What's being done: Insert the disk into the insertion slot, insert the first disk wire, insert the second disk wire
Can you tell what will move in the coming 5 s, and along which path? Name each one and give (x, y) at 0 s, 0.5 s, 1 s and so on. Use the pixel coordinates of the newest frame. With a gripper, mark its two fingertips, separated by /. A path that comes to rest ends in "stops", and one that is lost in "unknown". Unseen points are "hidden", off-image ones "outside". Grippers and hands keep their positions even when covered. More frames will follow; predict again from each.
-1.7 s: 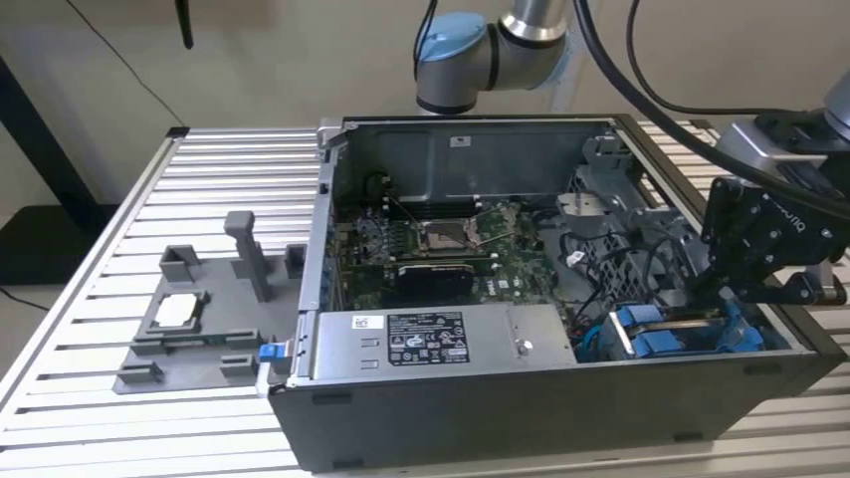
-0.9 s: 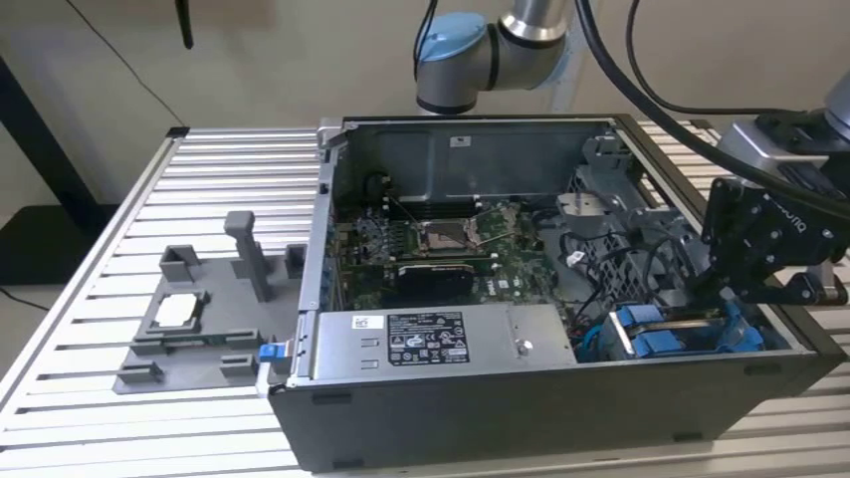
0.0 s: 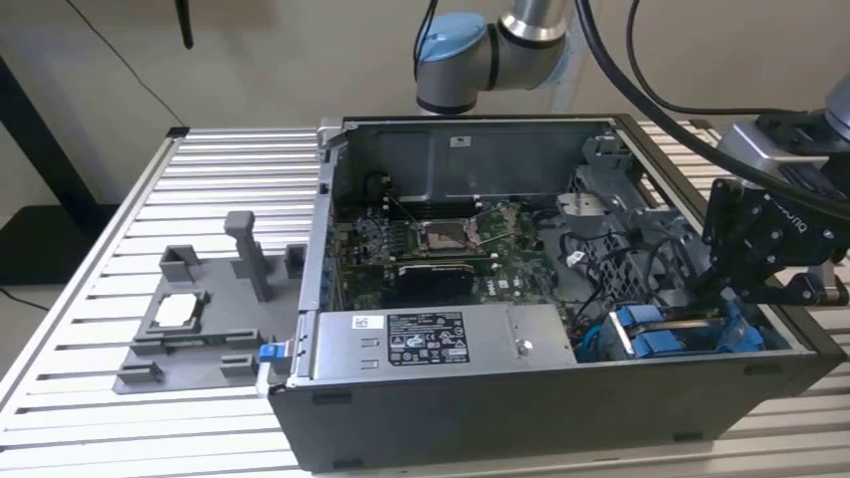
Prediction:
gripper: (702, 296)/(707, 304) (702, 296)/(707, 305) (702, 297)/(707, 305) (700, 300)/(705, 308) (700, 302)/(704, 310) (699, 301)/(705, 311) (699, 291)/(712, 312) (702, 287)/(715, 308) (704, 285)/(717, 306) (706, 281)/(719, 302) (705, 275)/(718, 297)

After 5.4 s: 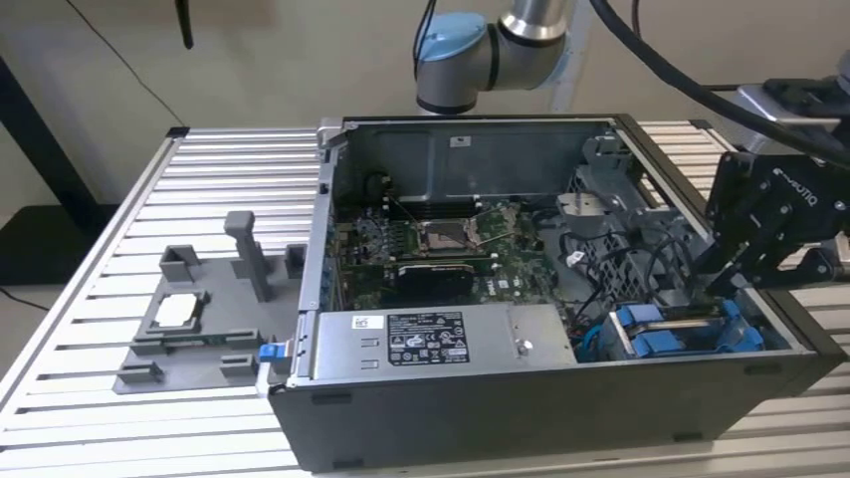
gripper: (702, 270)/(715, 292) (696, 264)/(708, 284) (698, 256)/(711, 277) (702, 245)/(715, 266) (699, 241)/(712, 262) (692, 237)/(705, 257) (683, 233)/(695, 253) (673, 226)/(684, 246) (661, 220)/(673, 239) (650, 217)/(660, 236) (638, 216)/(649, 236)

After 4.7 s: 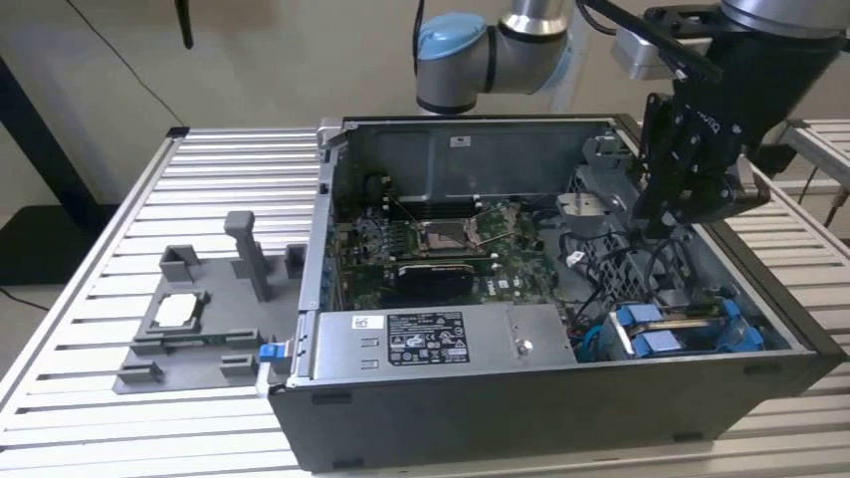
gripper: (644, 216)/(654, 236) (637, 217)/(647, 236) (632, 217)/(644, 236) (629, 218)/(641, 236) (625, 220)/(637, 239) (620, 223)/(632, 242) (620, 227)/(632, 245) stops

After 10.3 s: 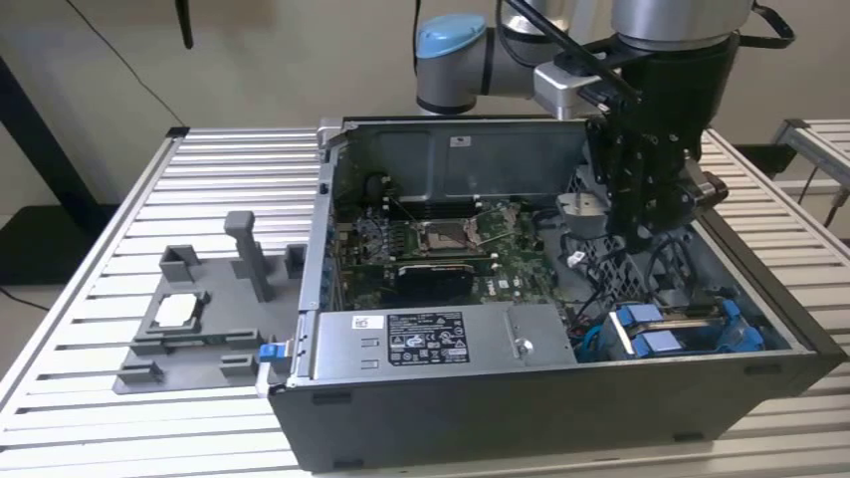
gripper: (621, 233)/(637, 250) (625, 237)/(636, 248) (626, 239)/(637, 250) (635, 249)/(635, 250) (637, 254)/(637, 254) (636, 250)/(641, 256) (634, 243)/(645, 254) (633, 240)/(643, 250) (631, 235)/(642, 246) (628, 229)/(639, 240) (627, 225)/(638, 235)

